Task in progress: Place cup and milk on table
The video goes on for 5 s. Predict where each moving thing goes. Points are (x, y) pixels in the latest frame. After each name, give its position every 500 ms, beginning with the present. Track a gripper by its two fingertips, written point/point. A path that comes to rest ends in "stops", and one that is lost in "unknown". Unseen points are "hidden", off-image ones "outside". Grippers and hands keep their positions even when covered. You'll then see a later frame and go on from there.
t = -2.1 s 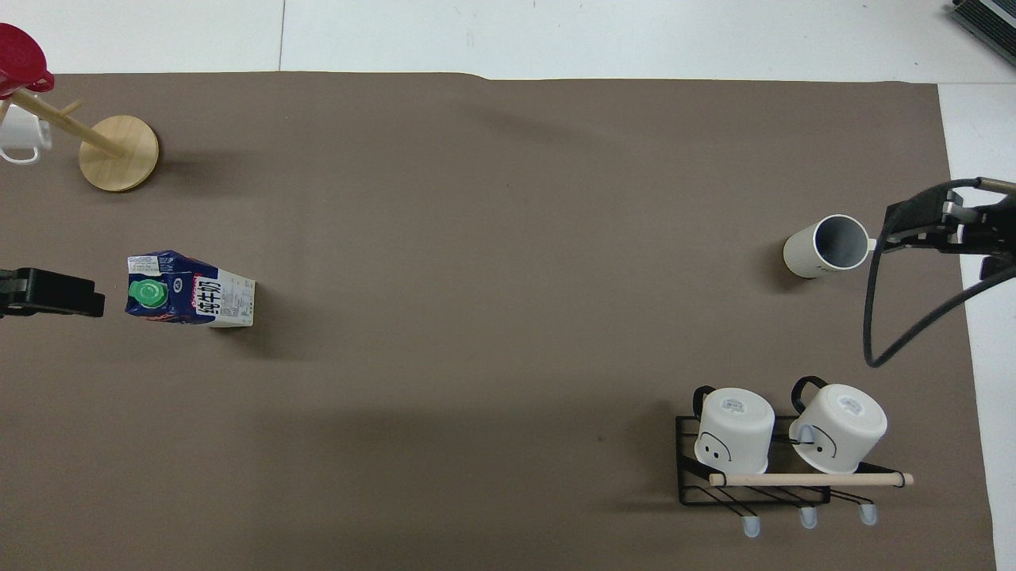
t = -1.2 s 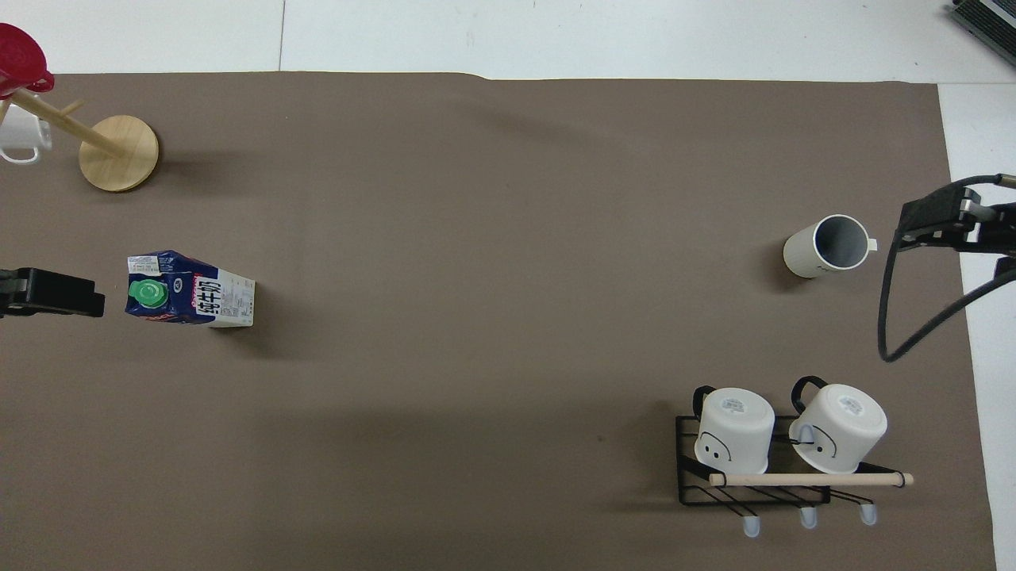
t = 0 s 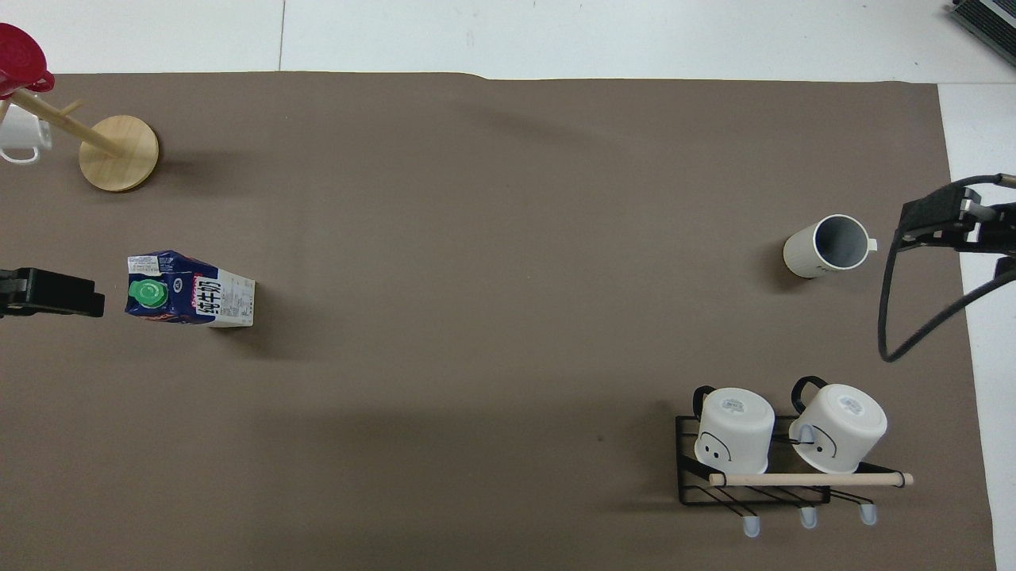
robot's right gripper: (999, 268)/(902, 241) (1000, 261)/(903, 234) (1000, 259)/(903, 234) (999, 248)/(903, 223) (999, 246)/(902, 223) (999, 241)/(902, 219) (992, 224)/(900, 207) (920, 222)/(842, 209) (880, 220)/(813, 210) (862, 237)/(801, 229) (842, 238)/(783, 233)

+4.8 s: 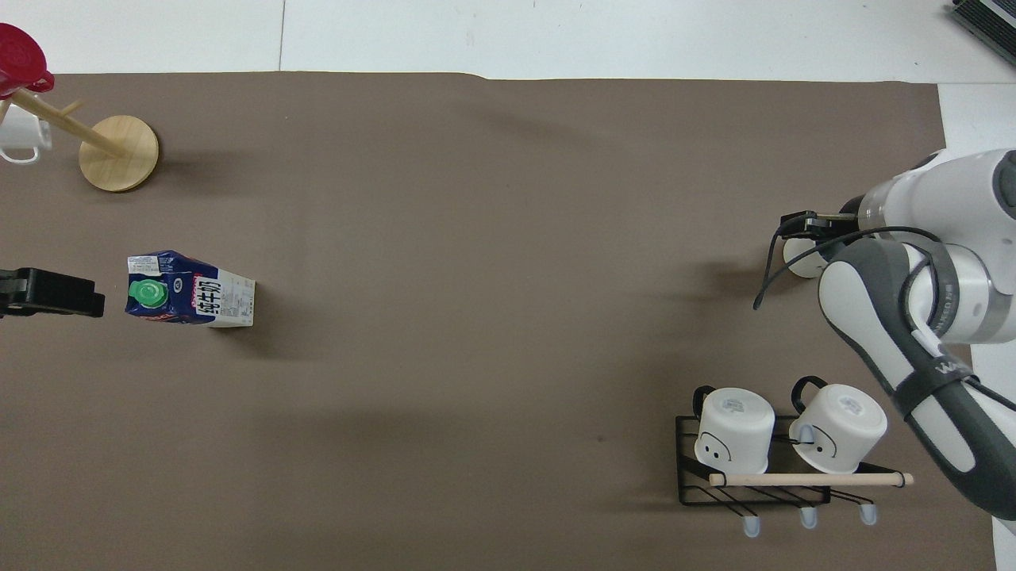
white cup with grey interior: (827, 247) (827, 247) (822, 237) (772, 221) (677, 227) (582, 260) (493, 299) (455, 318) (446, 323) (441, 330) hidden
robot's left gripper: (91, 305)/outside (91, 305)/outside (91, 305)/outside (100, 306)/(6, 306) (107, 294)/(14, 292) (177, 291)/(99, 282) (144, 287)/(70, 276) (179, 292)/(111, 280) (184, 289)/(130, 279) (178, 287)/(140, 280) (173, 282)/(137, 277)
robot's right gripper: (847, 238)/(787, 232) (833, 238)/(785, 233) (809, 232)/(805, 231) (773, 205)/(770, 204) (653, 214)/(651, 214) (555, 246)/(552, 246) (464, 300)/(461, 299) (428, 319)/(426, 319) (420, 323)/(418, 323) (432, 326)/(401, 320) (470, 290)/(404, 270)

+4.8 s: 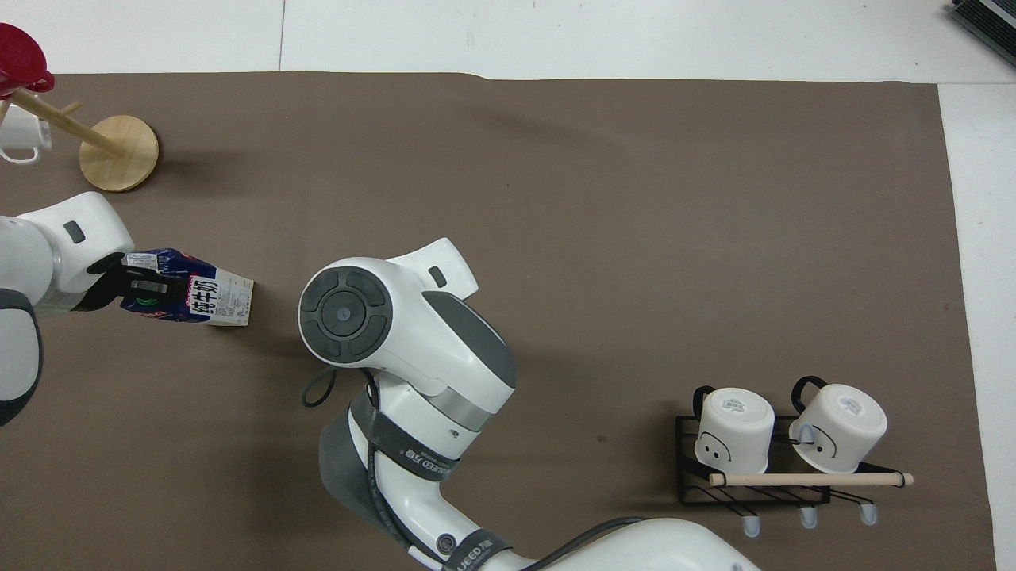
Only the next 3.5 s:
blue milk carton: (186, 287) (249, 292) (312, 297) (329, 316) (333, 322) (336, 326) stops
robot's left gripper: (176, 285)/(140, 279) (197, 277)/(159, 274) (309, 291)/(273, 291) (330, 310)/(294, 311) (333, 315)/(298, 316) (338, 318)/(298, 319) (337, 308)/(263, 309) (217, 296)/(127, 290)
robot's right gripper: (448, 310)/(387, 295) (568, 262)/(495, 236) (794, 243)/(711, 217) (947, 261)/(854, 239) (976, 264)/(880, 241) (975, 251)/(877, 232) stops

